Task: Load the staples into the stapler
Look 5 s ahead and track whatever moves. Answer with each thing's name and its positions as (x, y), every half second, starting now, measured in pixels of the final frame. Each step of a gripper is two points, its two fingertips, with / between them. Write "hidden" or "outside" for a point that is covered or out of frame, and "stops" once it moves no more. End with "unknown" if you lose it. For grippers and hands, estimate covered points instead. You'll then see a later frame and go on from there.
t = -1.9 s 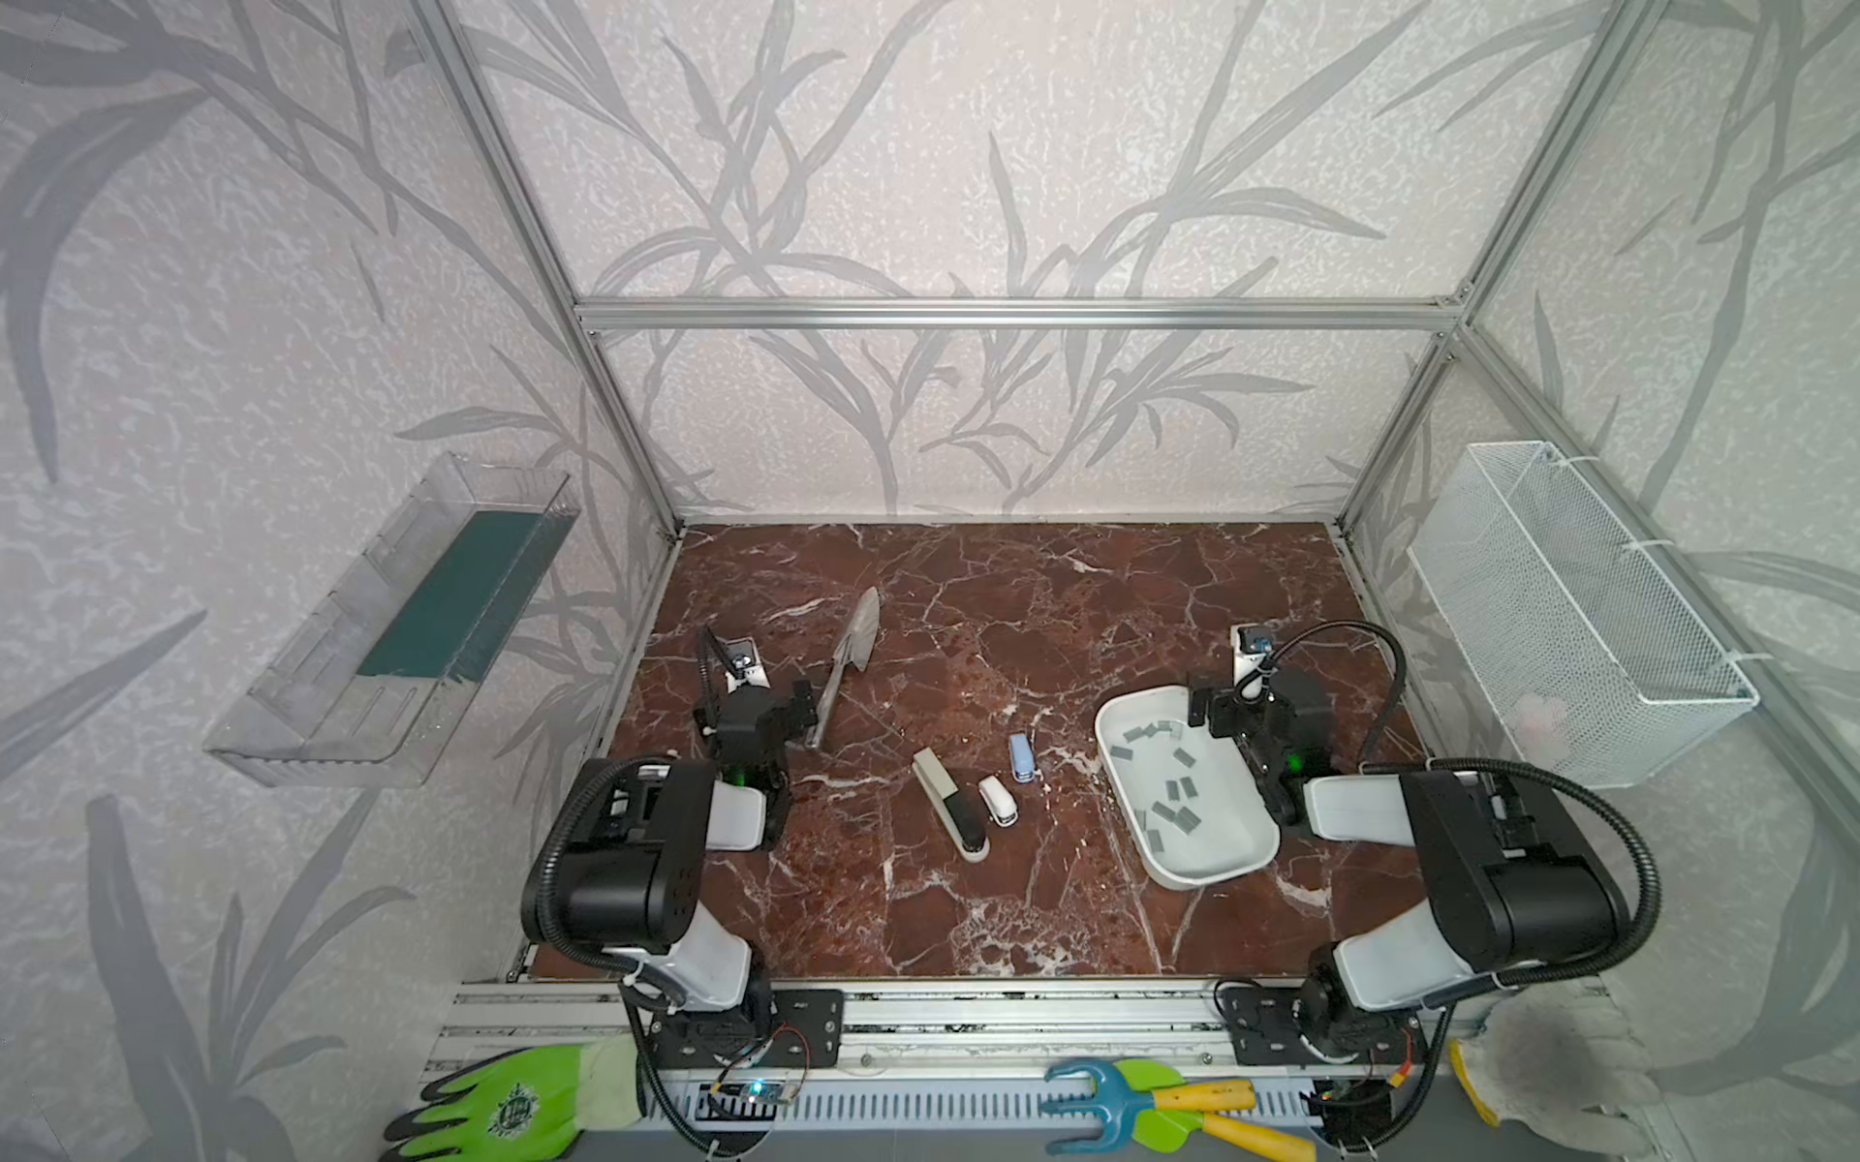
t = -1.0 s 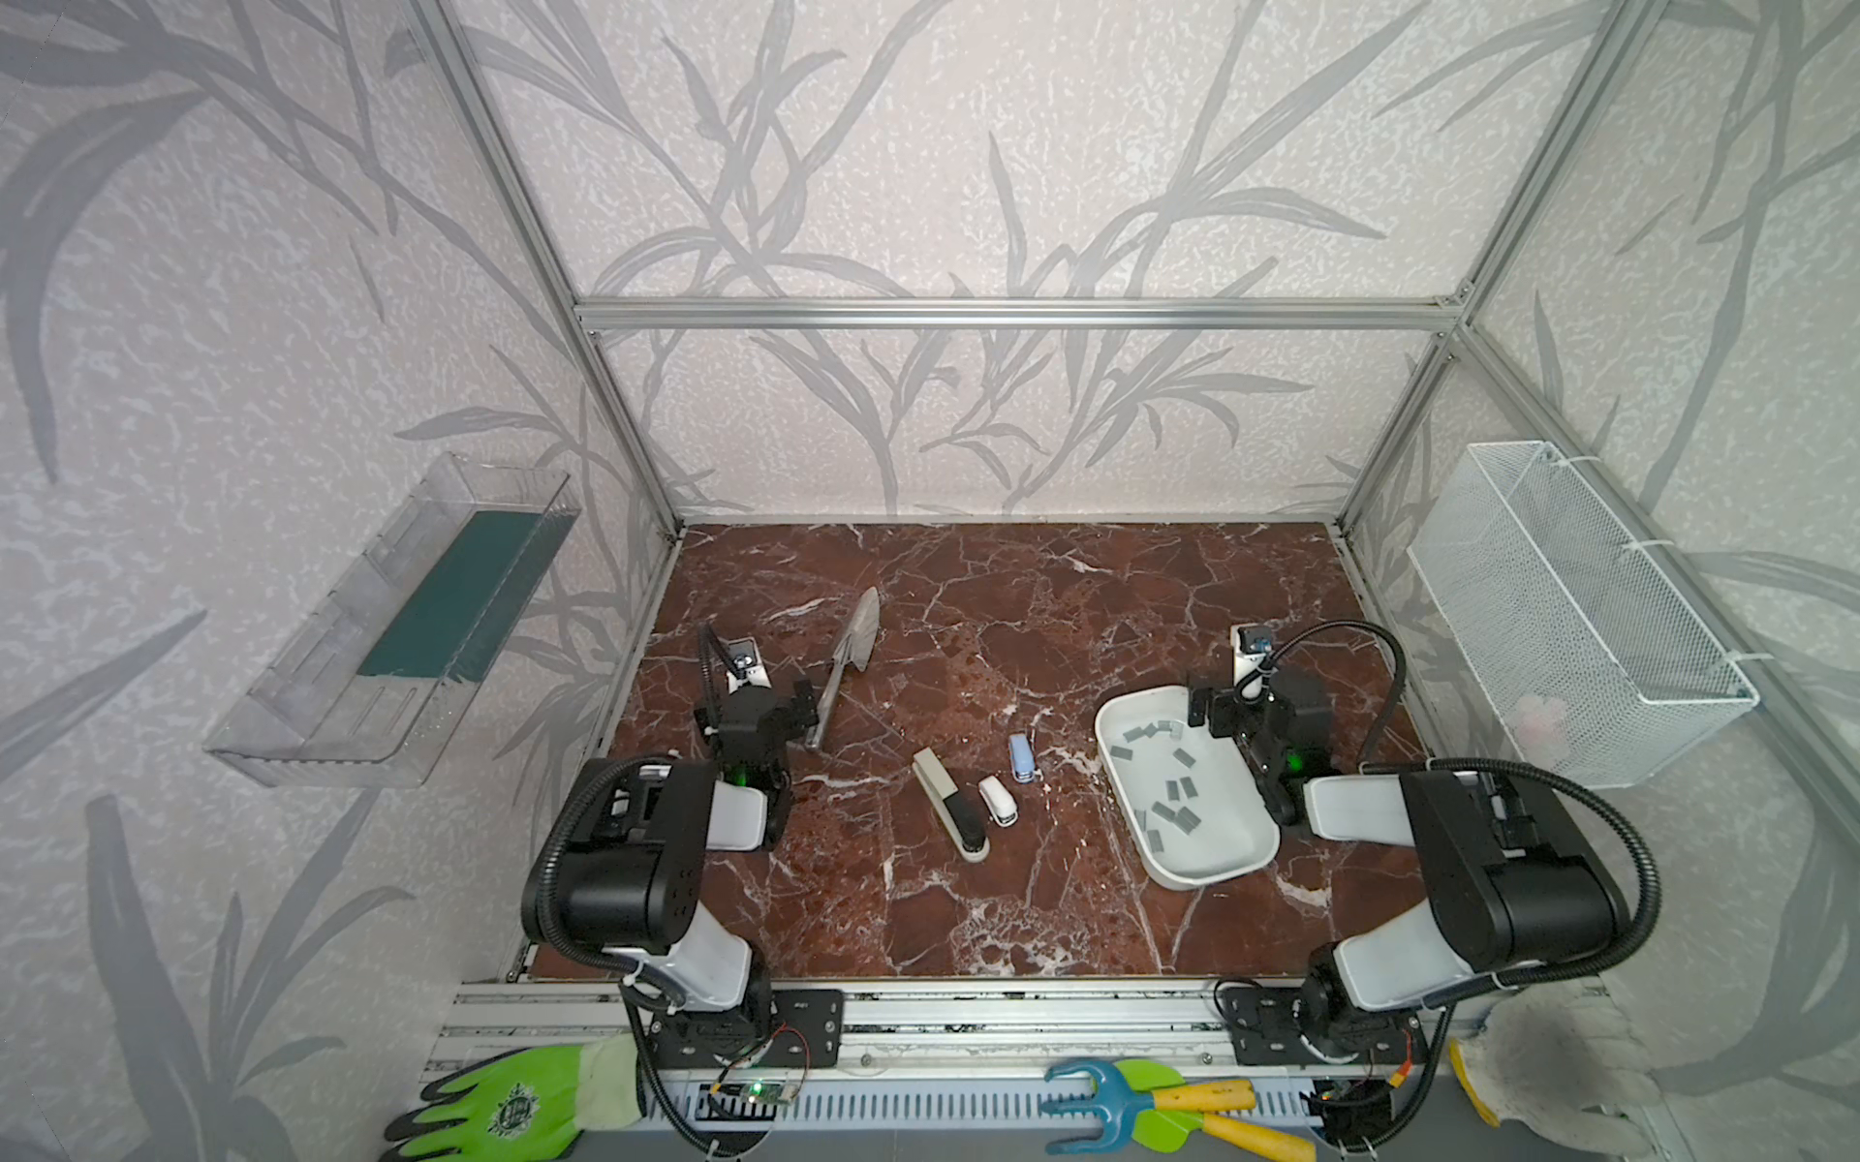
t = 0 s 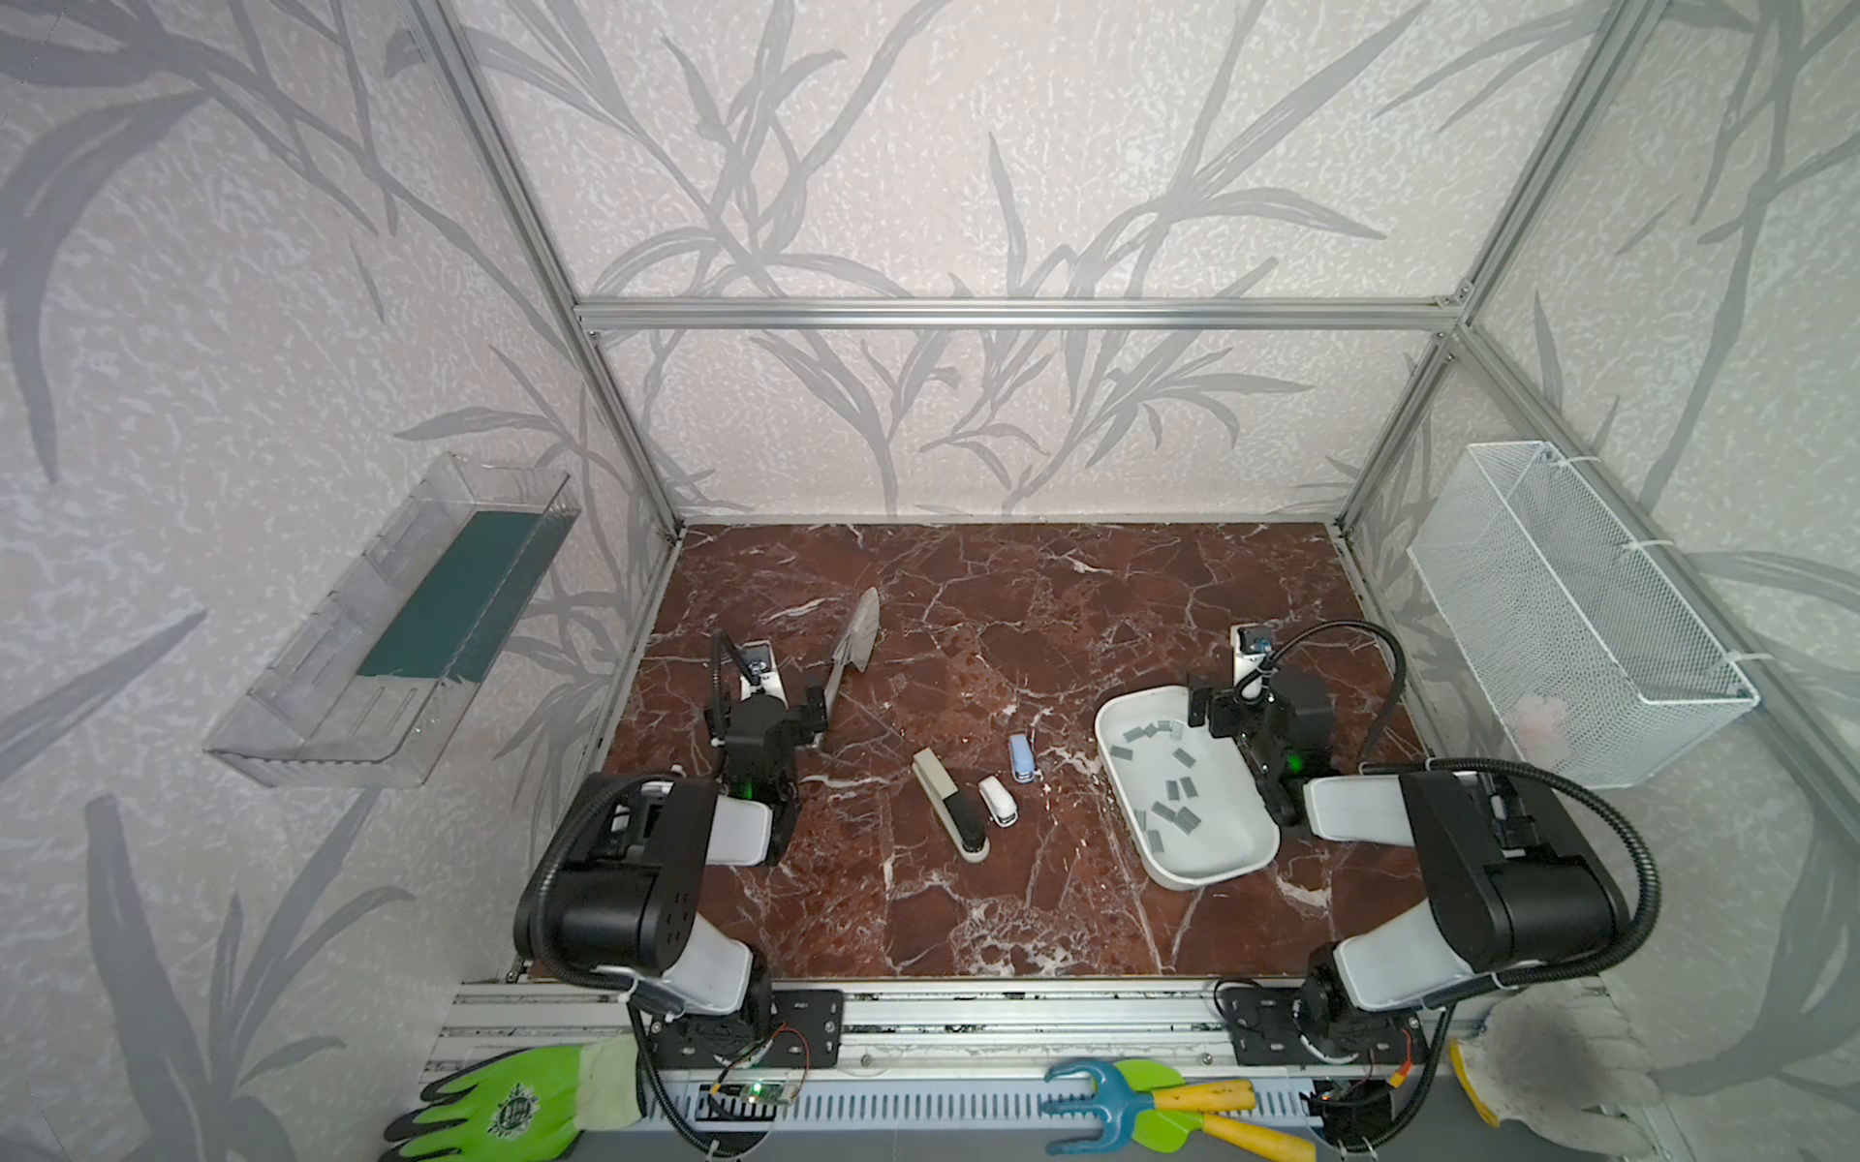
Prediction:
left gripper: (817, 688)/(822, 712) (831, 639)/(843, 668) (836, 569)/(840, 615) (858, 625)/(863, 653) (919, 737)/(902, 768) (956, 784)/(923, 816) (968, 798)/(932, 826) stops
right gripper: (1192, 691)/(1192, 720) (1238, 625)/(1232, 671) (1223, 642)/(1196, 661) (1107, 731)/(1070, 773) (1076, 790)/(1038, 825) (1083, 789)/(1045, 827) (1090, 788)/(1051, 825) (1086, 798)/(1047, 831) (1065, 819)/(1033, 846) (1031, 830)/(1011, 855) (1015, 824)/(997, 848)

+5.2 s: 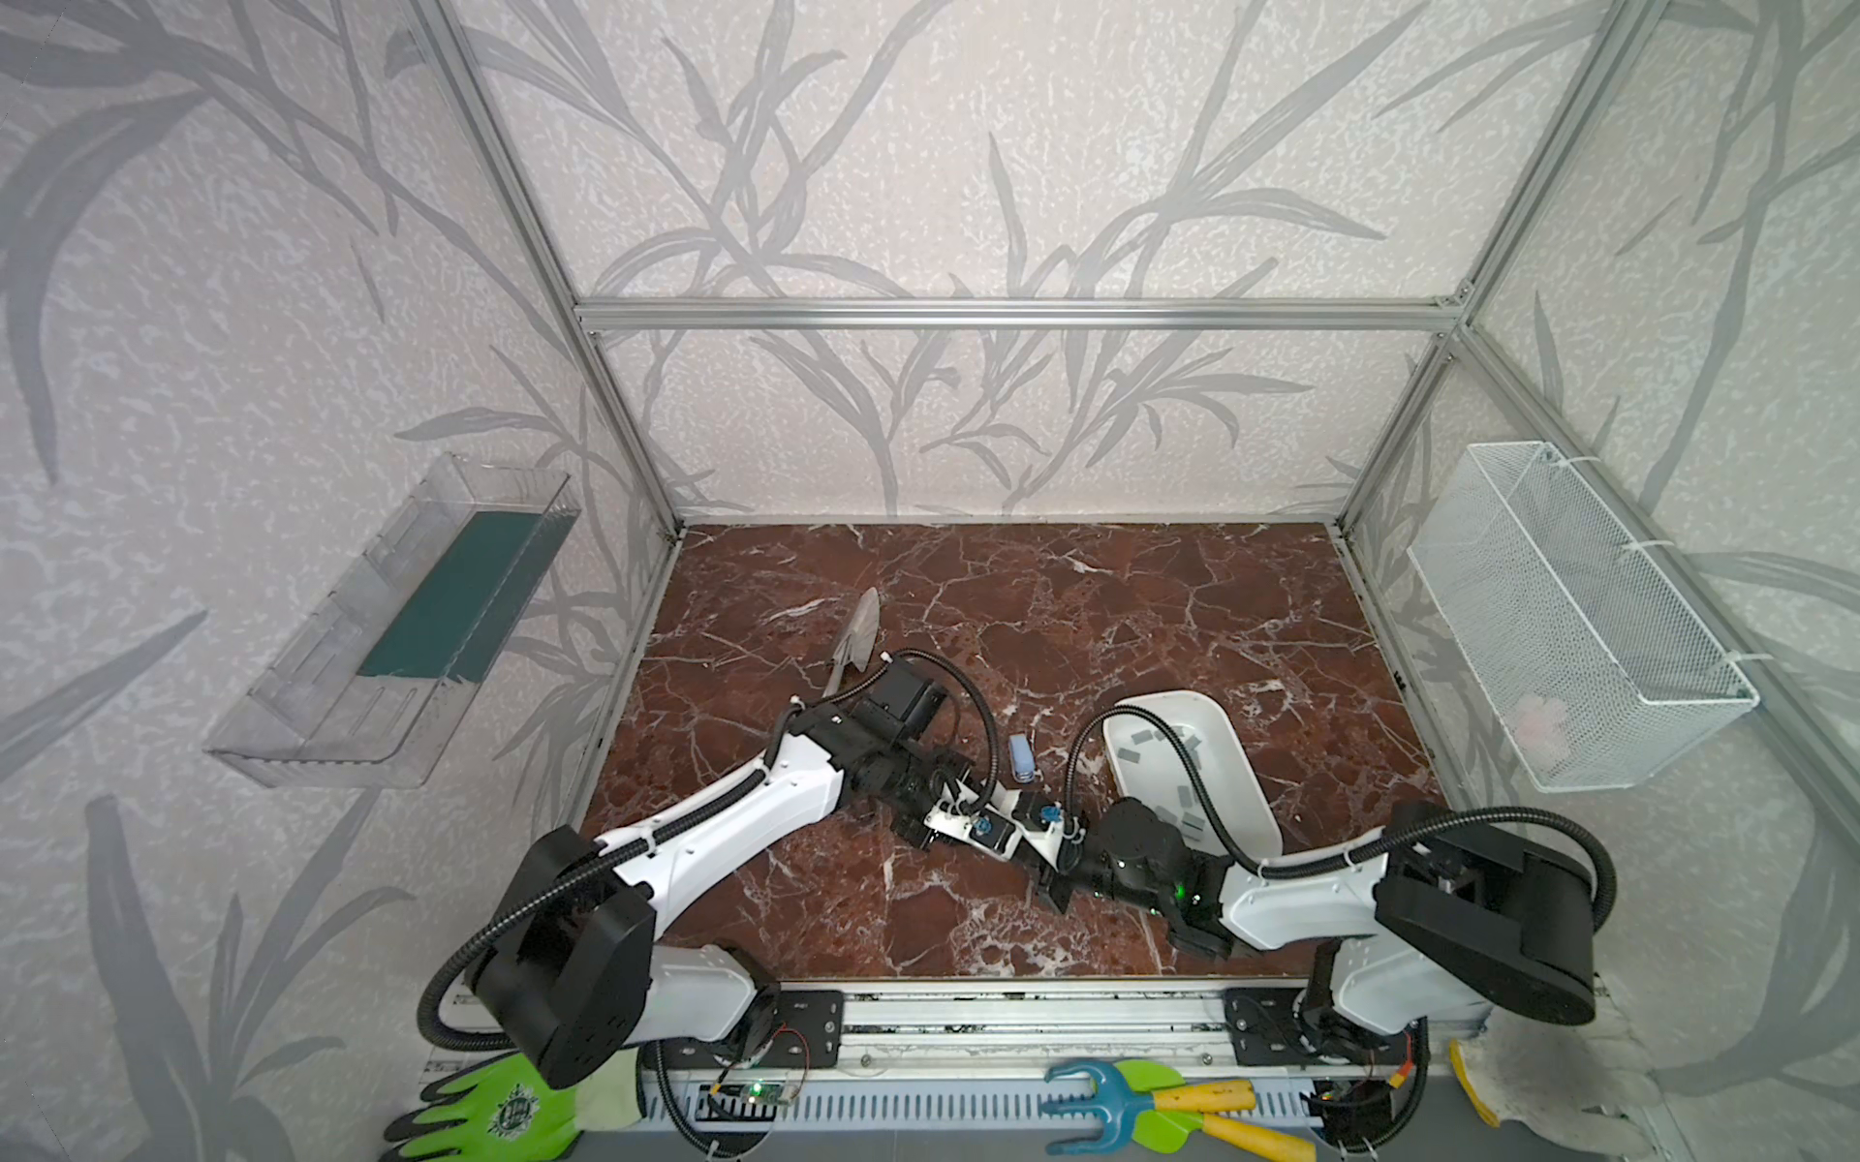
beige and black stapler: hidden (950, 805) (939, 810) (931, 810) (912, 727) (942, 749) (971, 780) stops
left gripper: (965, 793)/(942, 813) (965, 784)/(953, 805) (956, 784)/(947, 805) (951, 775)/(945, 797) (942, 708)/(945, 728) (971, 736)/(971, 756) (995, 771)/(992, 792) stops
right gripper: (1011, 822)/(994, 845) (997, 816)/(982, 837) (991, 822)/(976, 842) (996, 829)/(981, 850) (1007, 905)/(985, 932) (1049, 835)/(1021, 878) (1067, 771)/(1037, 822) (1034, 777)/(1010, 817) (1011, 782)/(993, 812) stops

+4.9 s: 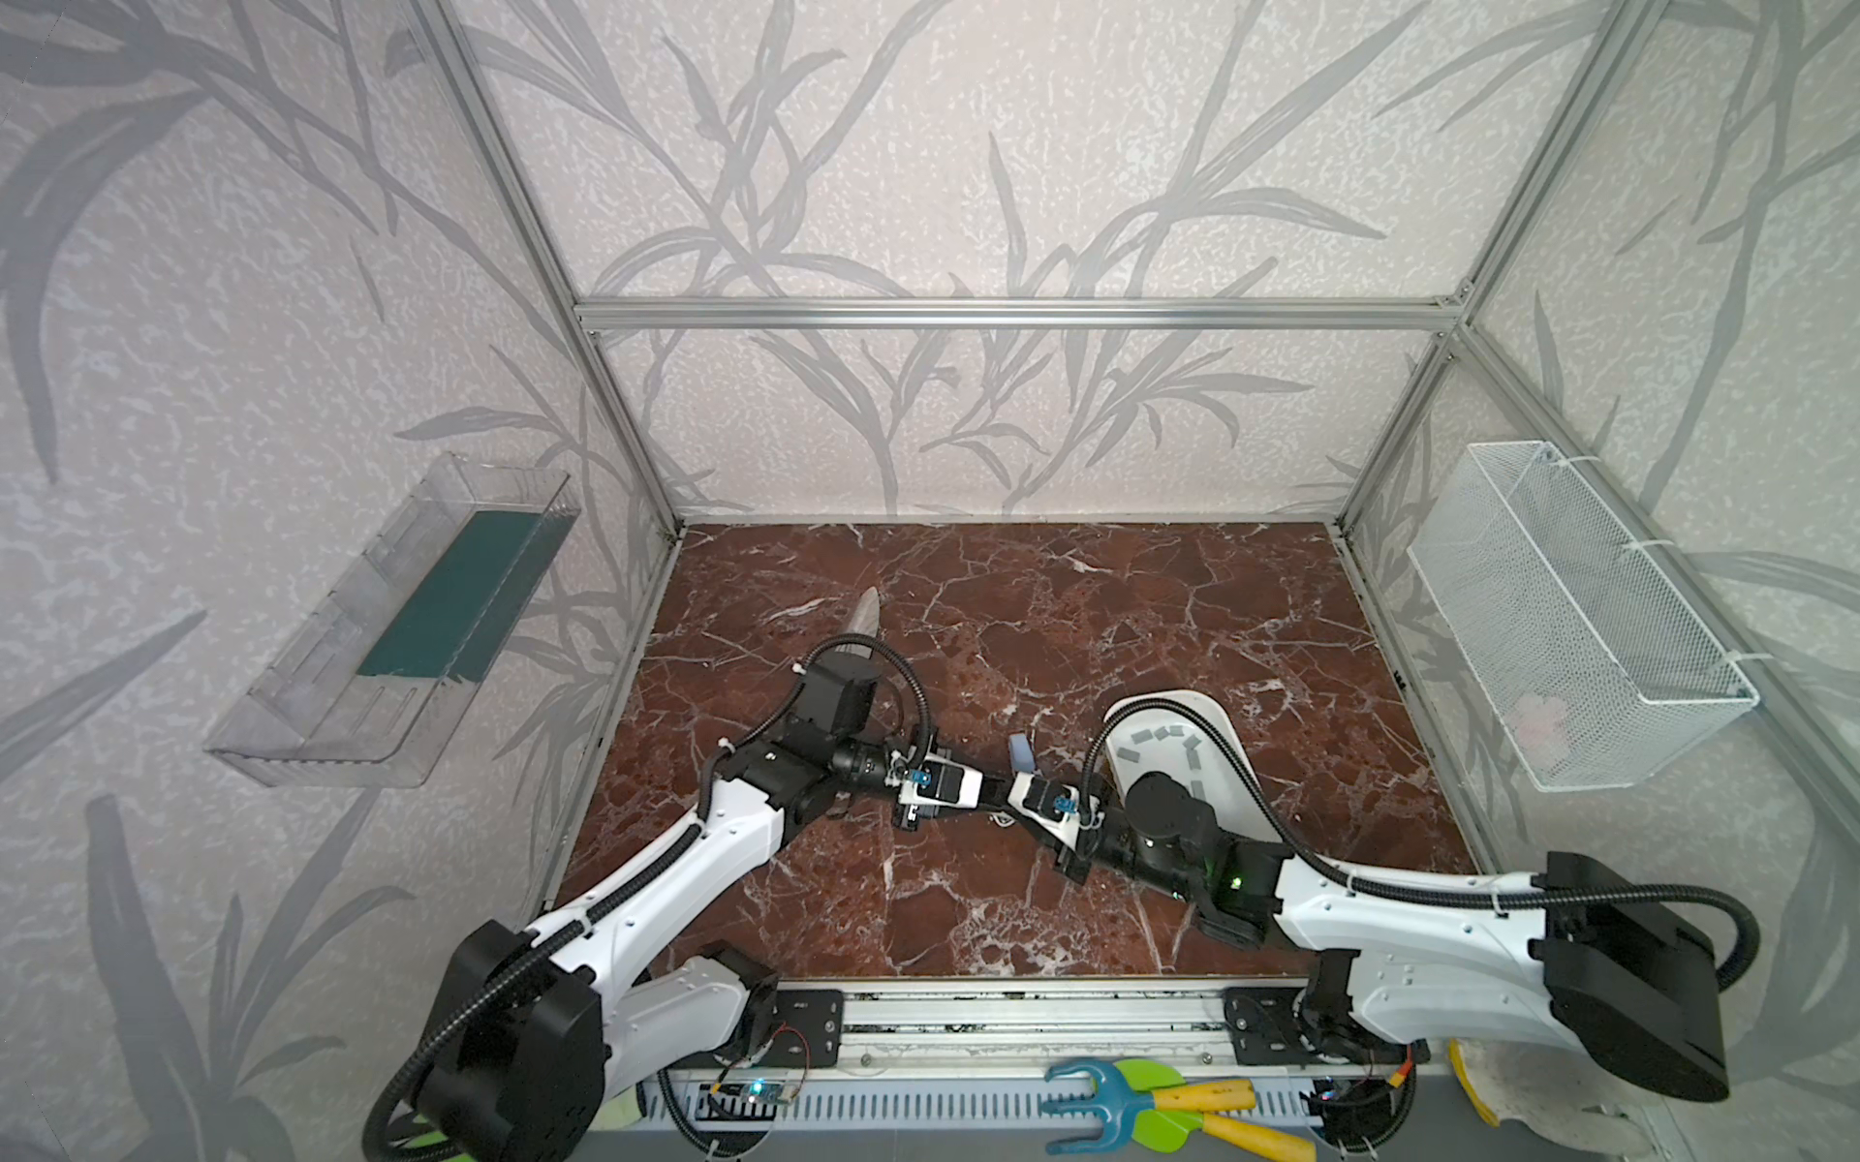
beige and black stapler: (968, 787) (971, 796) (976, 796) (979, 786) (981, 777) (982, 763) (980, 748) (979, 733) (977, 778) (973, 805) (947, 792)
left gripper: (994, 779)/(991, 799) (997, 781)/(994, 802) (994, 758)/(988, 779) (990, 749)/(984, 770) (987, 739)/(981, 762) (979, 716)/(979, 738) (970, 685)/(977, 704) (959, 654)/(973, 672) (869, 601)/(883, 636) stops
right gripper: (1014, 790)/(1003, 816) (1020, 799)/(1008, 822) (1023, 796)/(1008, 822) (1025, 786)/(1011, 811) (1028, 777)/(1013, 800) (1030, 772)/(1015, 795) (1031, 771)/(1016, 794) (1032, 770)/(1017, 793) (1046, 807)/(1031, 830) (1035, 825)/(1019, 847) (998, 838)/(977, 852)

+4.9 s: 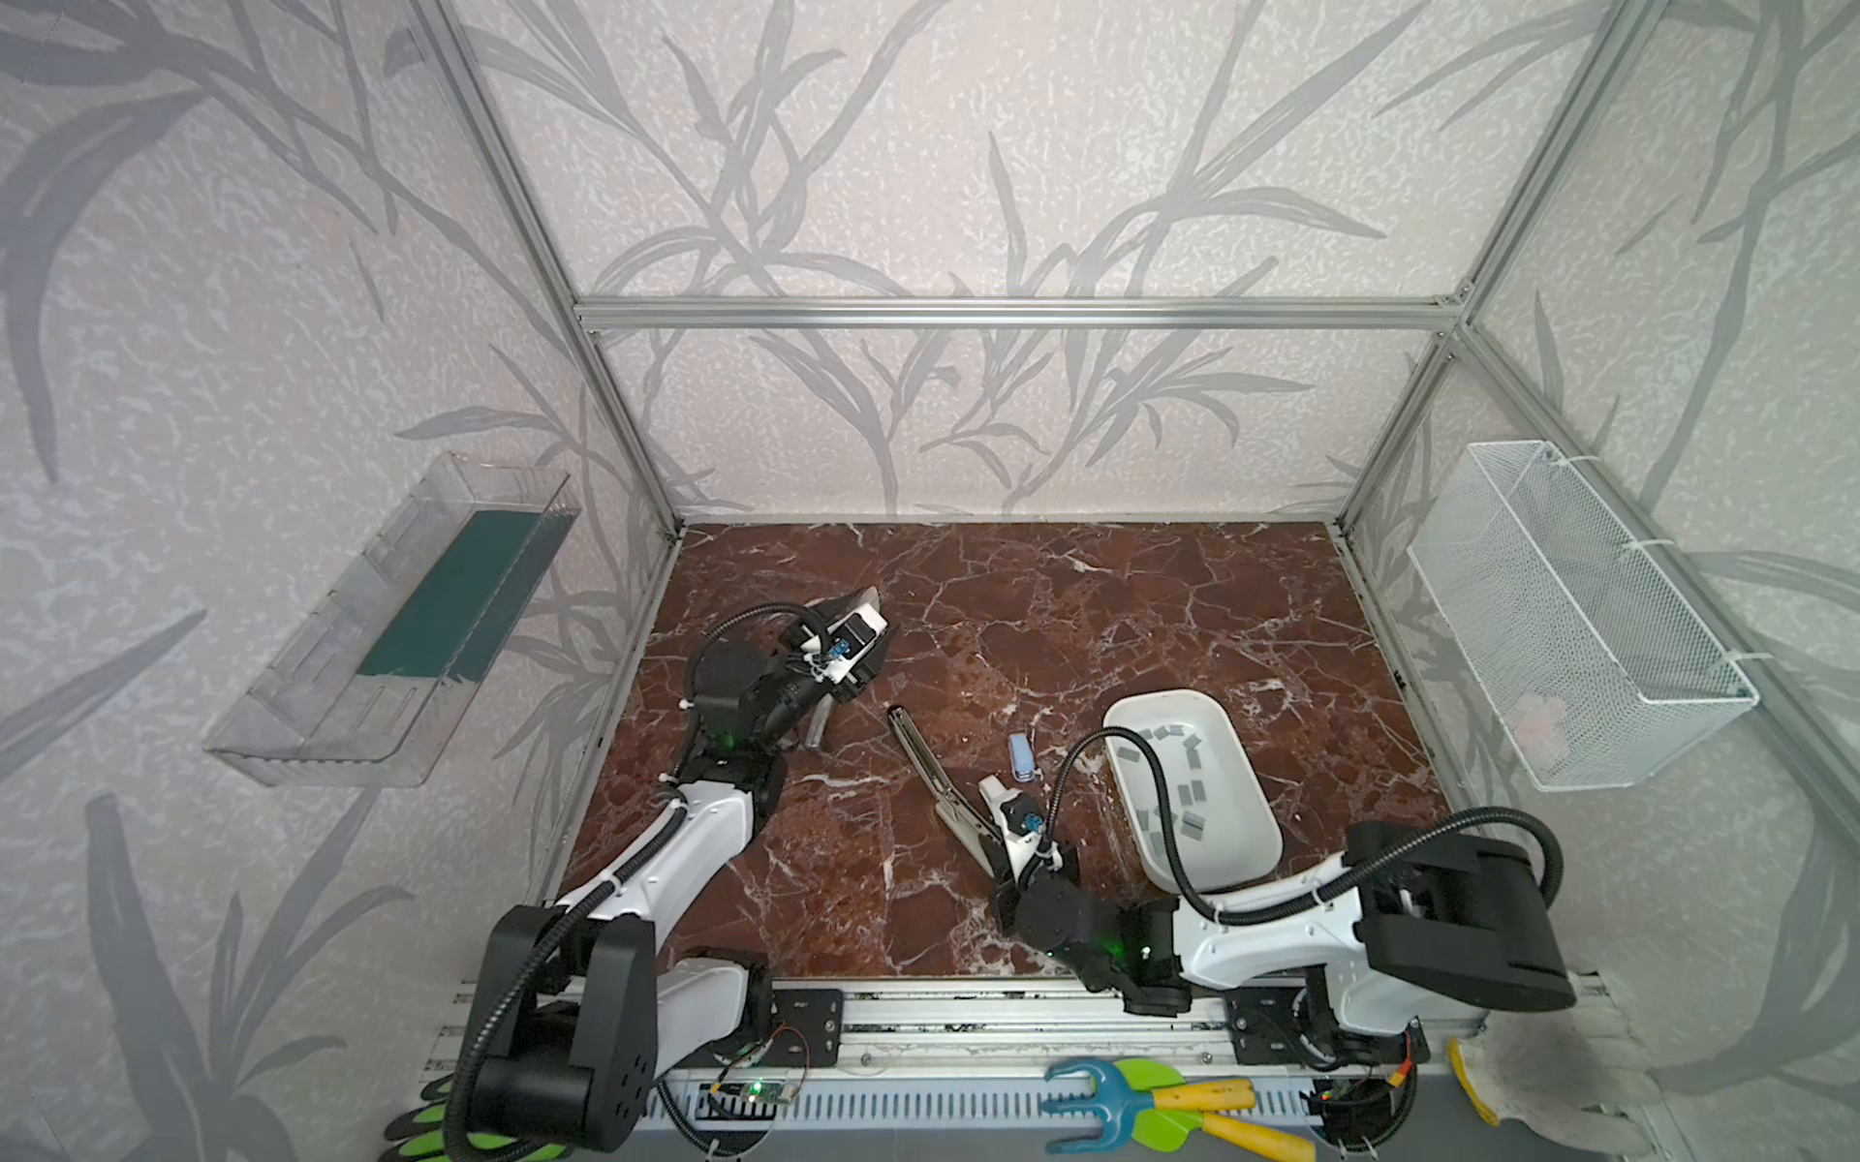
left gripper: (875, 598)/(895, 636) (875, 596)/(895, 645) (877, 603)/(900, 655) (936, 679)/(940, 731) (976, 767)/(953, 805) (1005, 763)/(979, 803) (1014, 779)/(981, 806) (1012, 786)/(981, 806) (1010, 789)/(984, 806) (1014, 769)/(995, 788) (1025, 742)/(1012, 762)
right gripper: (1000, 837)/(979, 851) (991, 842)/(968, 854) (979, 852)/(956, 864) (1000, 829)/(972, 856) (1106, 771)/(1072, 780) (1144, 761)/(1105, 759) (1146, 763)/(1105, 761) (1145, 762)/(1103, 761) (1145, 761)/(1103, 760) (1144, 763)/(1106, 759) (1117, 771)/(1086, 780)

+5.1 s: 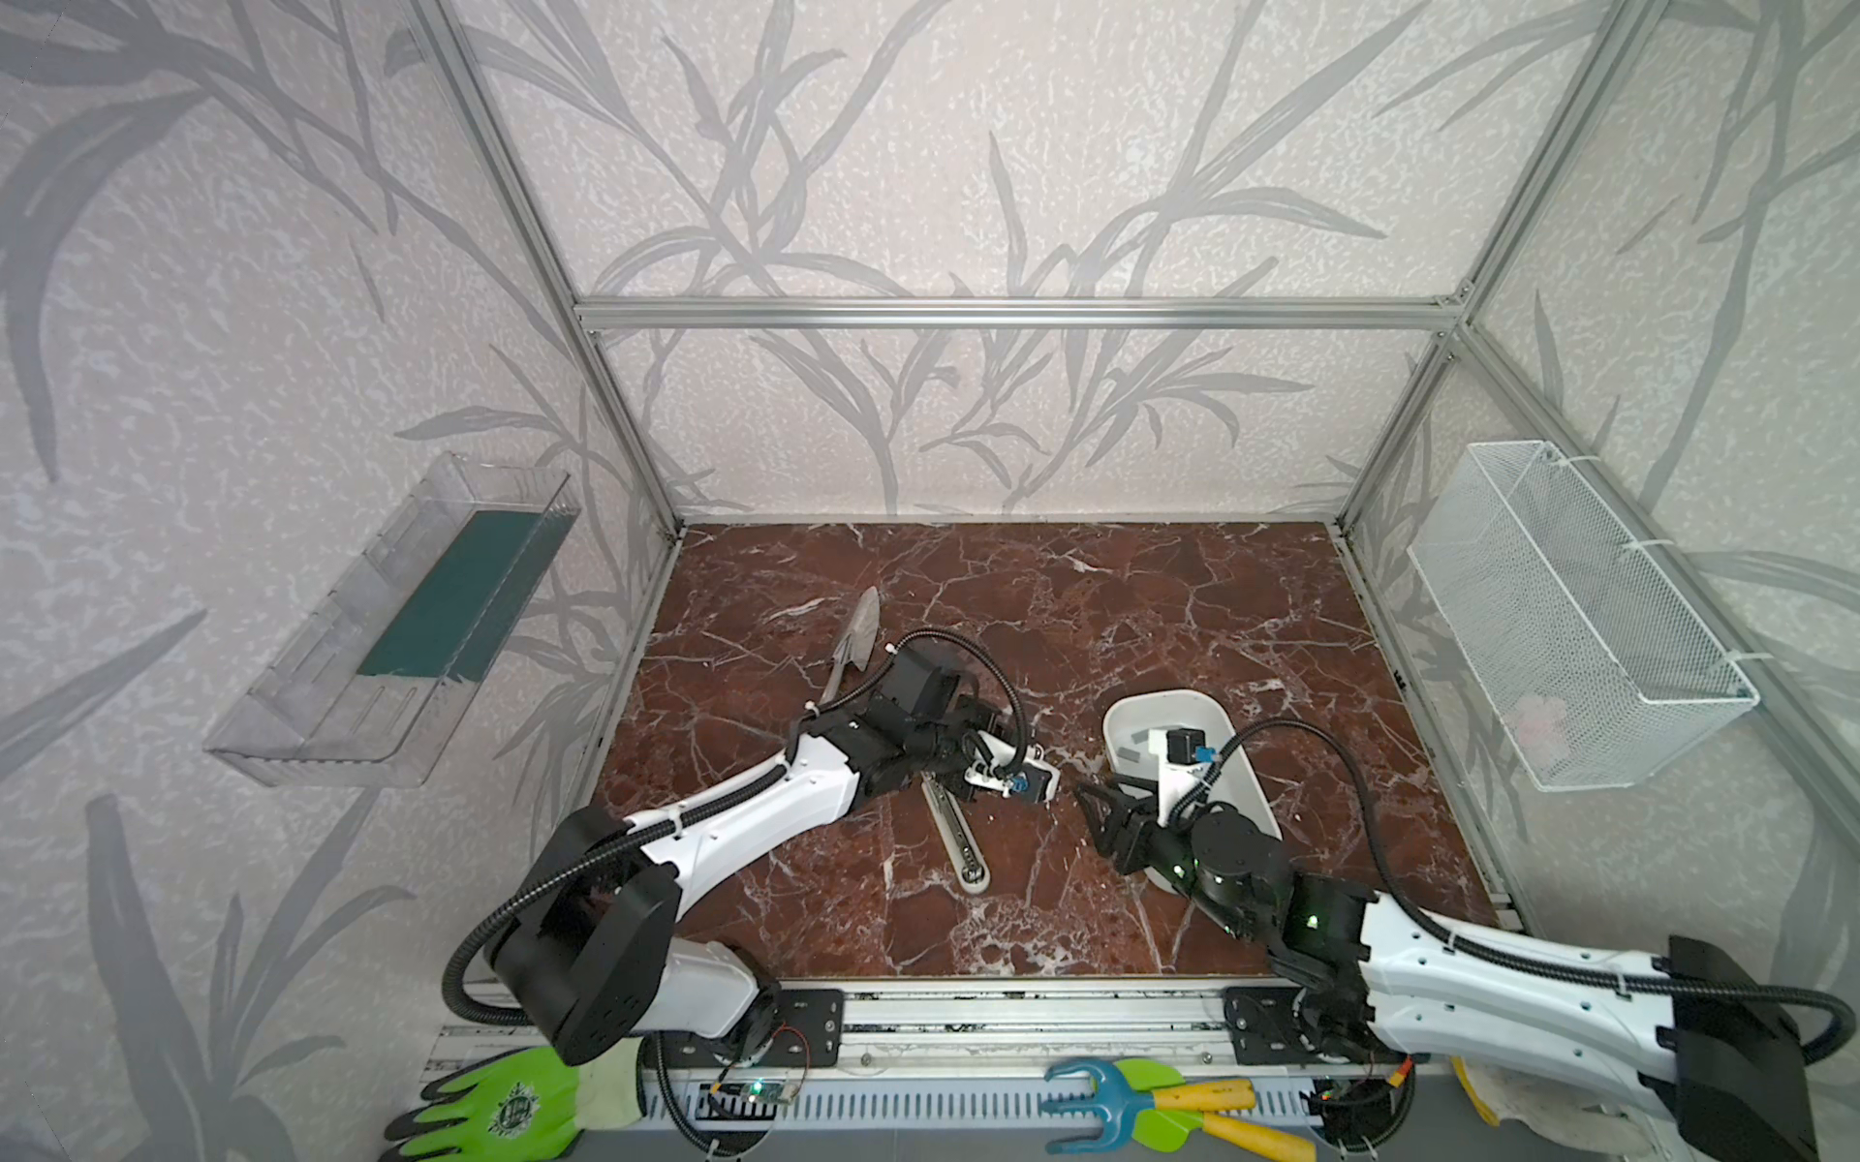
small pink stapler: hidden (1035, 758) (1038, 776) (1033, 784) (1032, 787) (1035, 784) (1043, 774) (1045, 749) (1054, 740) (1064, 753) (1075, 761)
left gripper: (1026, 744)/(1014, 764) (1043, 741)/(1032, 764) (1046, 764)/(1035, 784) (1044, 770)/(1030, 793) (1043, 773)/(1029, 796) (1046, 770)/(1031, 792) (1051, 762)/(1037, 782) (1033, 727)/(1028, 749) (1009, 698)/(1010, 727) (970, 647)/(987, 688) (1026, 722)/(1012, 760)
right gripper: (1104, 773)/(1075, 790) (1064, 787)/(1035, 808) (1069, 773)/(1061, 793) (1059, 781)/(1050, 801) (1054, 784)/(1045, 804) (1056, 780)/(1047, 797) (1064, 769)/(1055, 786) (1072, 754)/(1060, 772) (1094, 752)/(1083, 770) (1103, 767)/(1091, 784) (1110, 775)/(1098, 793)

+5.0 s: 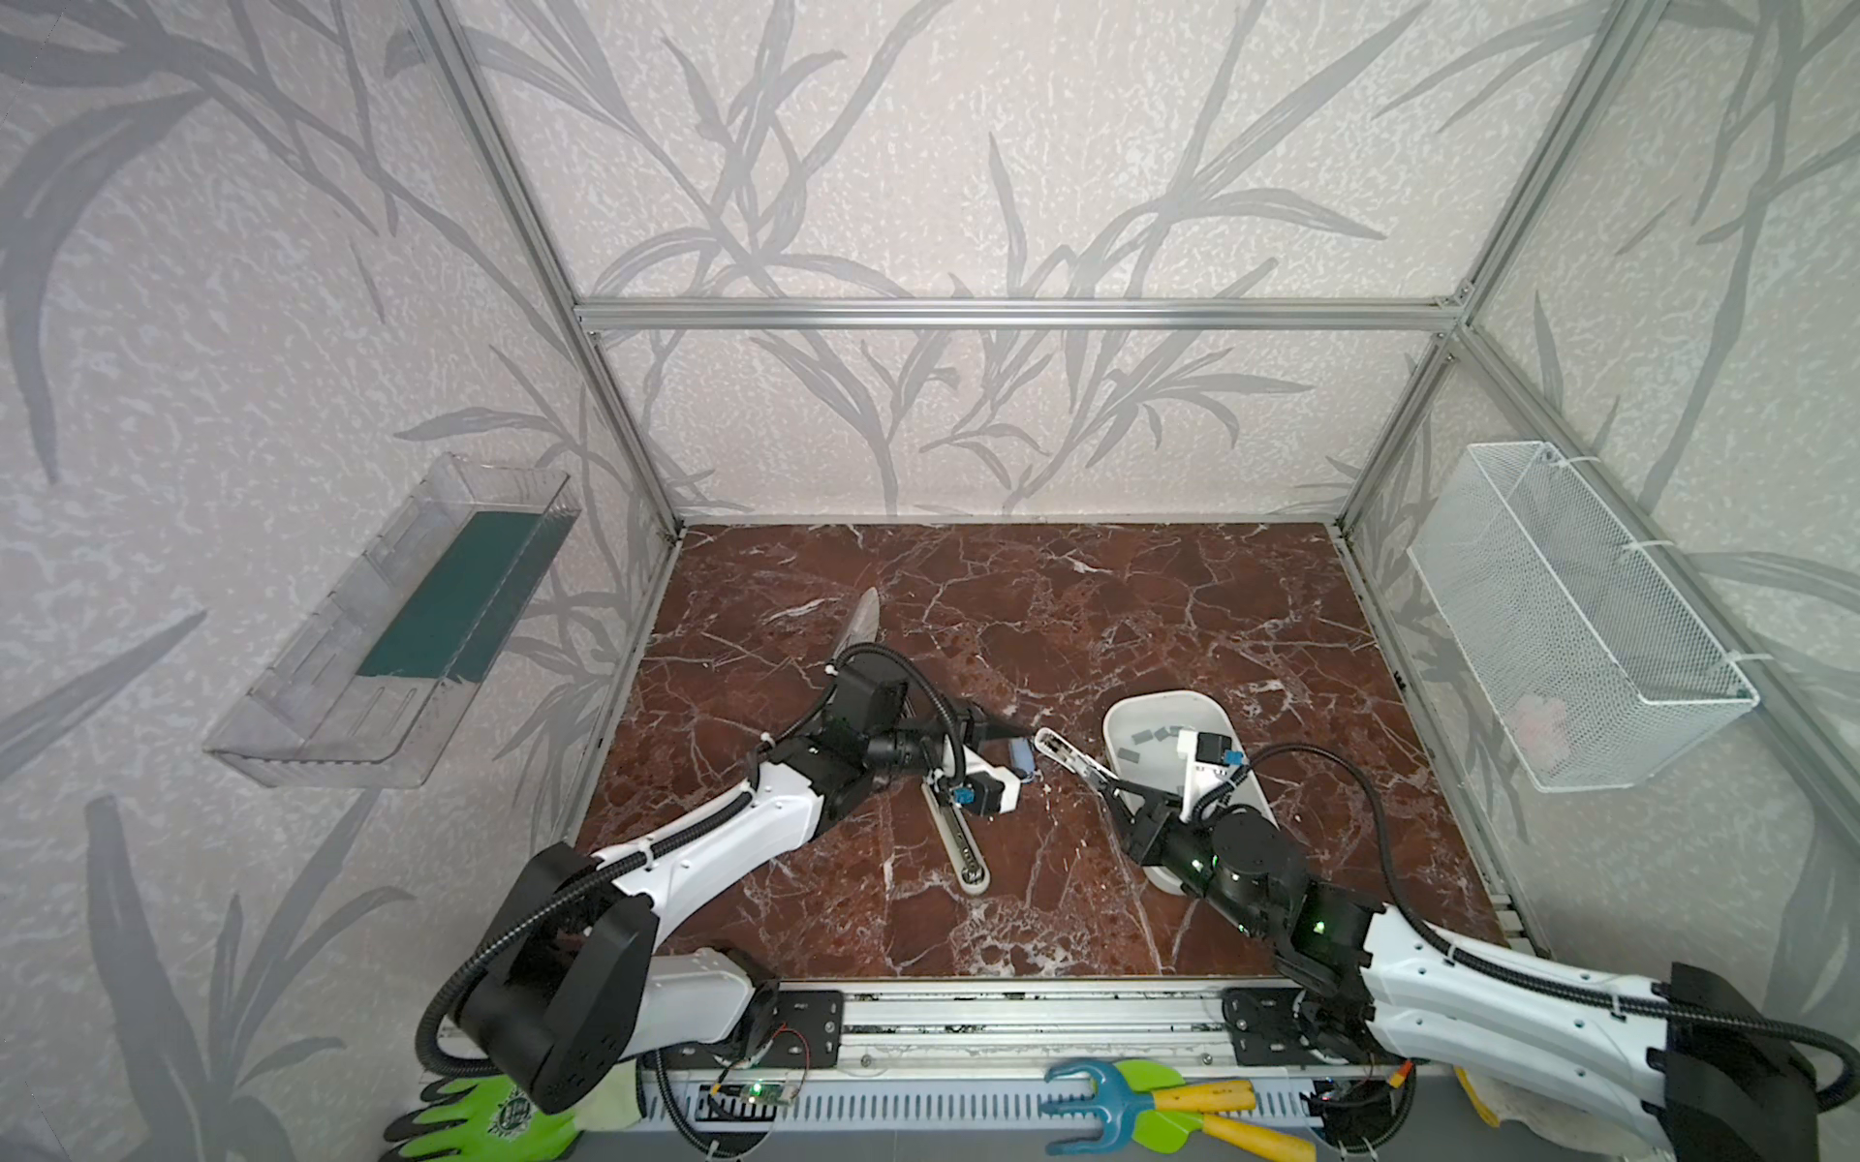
small pink stapler: (1075, 761) (1067, 787) (1045, 802) (1035, 810) (1031, 810) (1015, 800) (994, 809) (1000, 831) stops
left gripper: (1032, 729)/(1014, 767) (1049, 773)/(1026, 796) (1049, 788)/(1029, 811) (1052, 805)/(1029, 822) (1048, 803)/(1025, 821) (1024, 788)/(1003, 809) (1003, 795)/(980, 815) (1009, 819)/(982, 834) (1011, 816)/(973, 834) (1001, 770)/(968, 798) (1017, 734)/(980, 768)
right gripper: (1110, 776)/(1099, 793) (1096, 793)/(1084, 810) (1075, 802)/(1063, 820) (1069, 810)/(1058, 828) (1069, 806)/(1057, 827) (1066, 789)/(1054, 815) (1095, 770)/(1080, 806) (1119, 773)/(1099, 784) (1125, 773)/(1105, 784) stops

